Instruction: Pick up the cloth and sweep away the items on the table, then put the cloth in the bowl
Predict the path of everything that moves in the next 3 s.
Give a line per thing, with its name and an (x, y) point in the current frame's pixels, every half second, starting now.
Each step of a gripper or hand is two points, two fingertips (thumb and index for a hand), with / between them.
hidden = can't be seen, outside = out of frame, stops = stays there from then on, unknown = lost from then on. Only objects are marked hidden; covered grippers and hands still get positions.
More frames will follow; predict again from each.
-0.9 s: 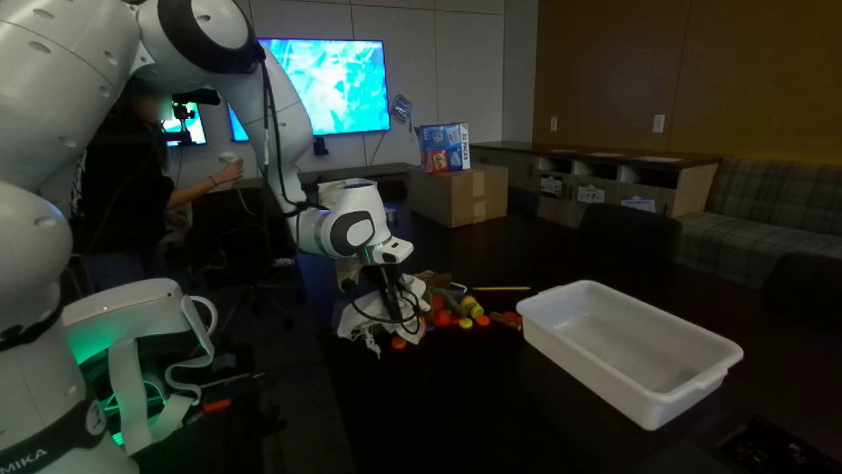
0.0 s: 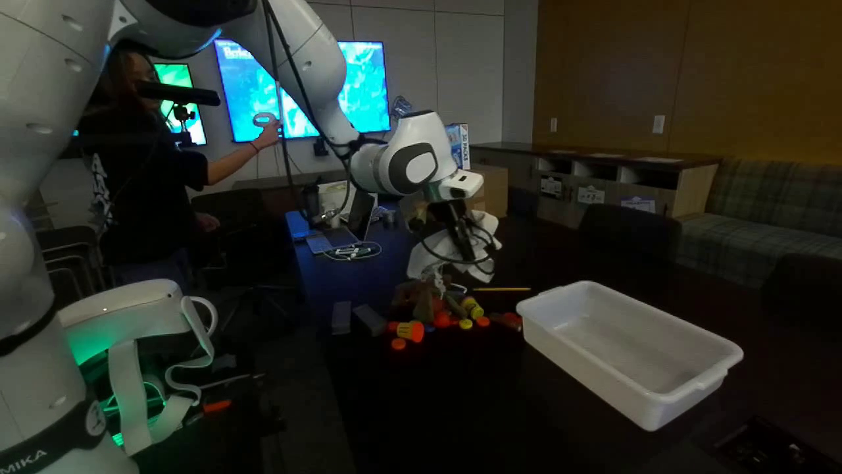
white cloth: (453, 252) (507, 243) (543, 256) (573, 283) (600, 319) (627, 354) (629, 357)
human hand: (272, 121)/(280, 125) (312, 136)/(319, 140) (342, 154)/(350, 158) (318, 173)/(324, 179) (260, 195)/(264, 202) (202, 216)/(204, 225) (184, 215)/(188, 224)
gripper: (467, 261)/(464, 257) (526, 246)/(523, 242) (556, 268)/(552, 264) (598, 291)/(595, 281) (630, 293)/(625, 273) (616, 265)/(605, 247) (557, 259)/(544, 243)

